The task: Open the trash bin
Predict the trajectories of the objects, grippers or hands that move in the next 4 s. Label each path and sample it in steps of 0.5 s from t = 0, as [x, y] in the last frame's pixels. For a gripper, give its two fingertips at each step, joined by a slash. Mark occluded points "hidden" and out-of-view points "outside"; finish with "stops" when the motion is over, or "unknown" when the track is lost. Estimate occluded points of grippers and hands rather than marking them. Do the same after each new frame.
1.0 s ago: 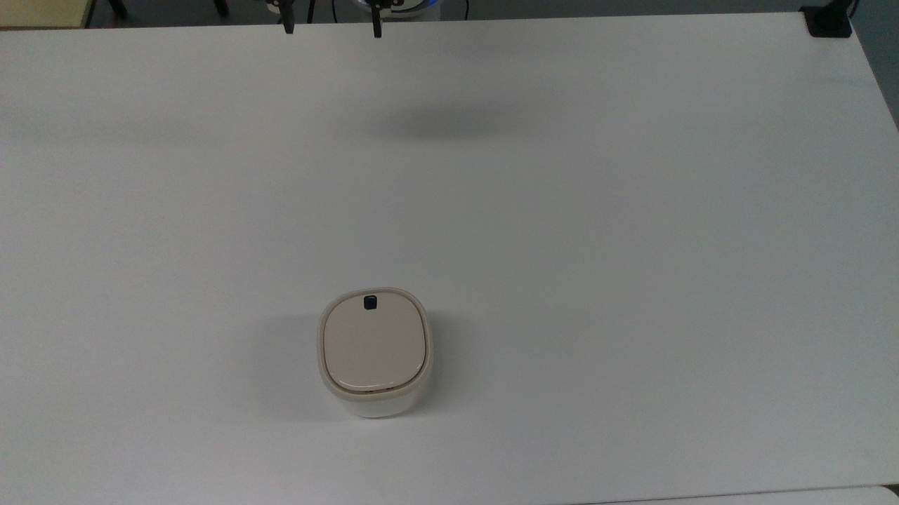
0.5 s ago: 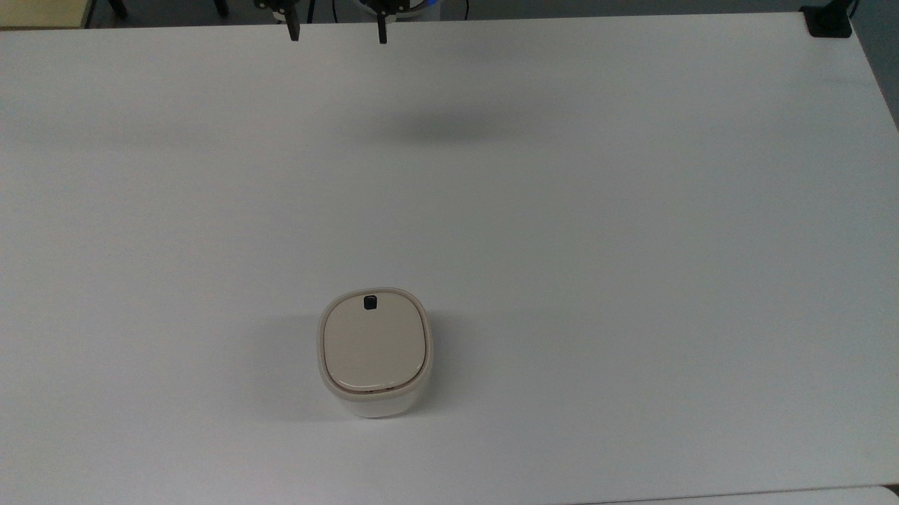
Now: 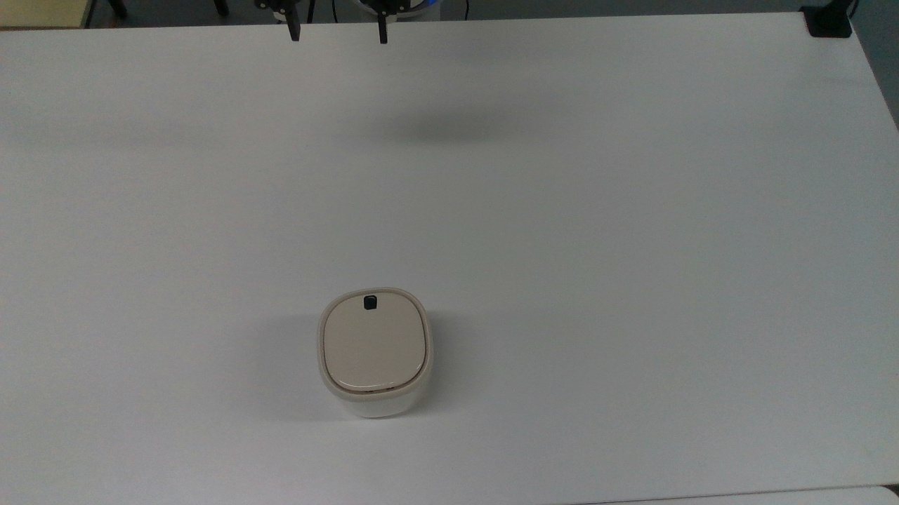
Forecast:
beige trash bin lid: [374, 341] [374, 341] [374, 341] [374, 341] [374, 341] [374, 341] [374, 341] [374, 358] [374, 363]
gripper: [302, 39]/[381, 41] [301, 46]/[380, 38] [320, 86]/[358, 84] [336, 206]/[337, 206] [345, 281]/[345, 281] [364, 304]/[364, 305] [366, 307]/[366, 307] [332, 196]/[333, 196] [326, 42]/[373, 56]

